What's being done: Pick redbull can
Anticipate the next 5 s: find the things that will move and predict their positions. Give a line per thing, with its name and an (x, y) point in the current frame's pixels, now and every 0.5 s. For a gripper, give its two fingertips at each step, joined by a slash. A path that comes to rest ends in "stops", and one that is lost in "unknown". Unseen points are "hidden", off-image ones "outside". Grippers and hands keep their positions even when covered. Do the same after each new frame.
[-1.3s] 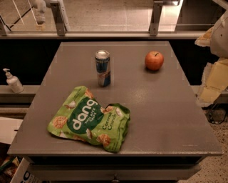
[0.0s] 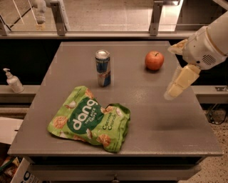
blue and silver Red Bull can: (103, 68) (103, 68) (103, 68) (103, 68) (103, 68) (103, 68) (103, 68) (100, 69) (99, 63) (101, 49) (103, 34)
robot gripper: (167, 97)/(169, 49) (140, 88)/(144, 45) (128, 83)/(132, 43) (125, 86)/(130, 45) (119, 89)/(124, 49) (109, 90)/(115, 51) (95, 84)/(104, 52) (90, 76)/(99, 55) (88, 67)/(99, 50) (89, 51)/(100, 36) (90, 36)/(101, 22)

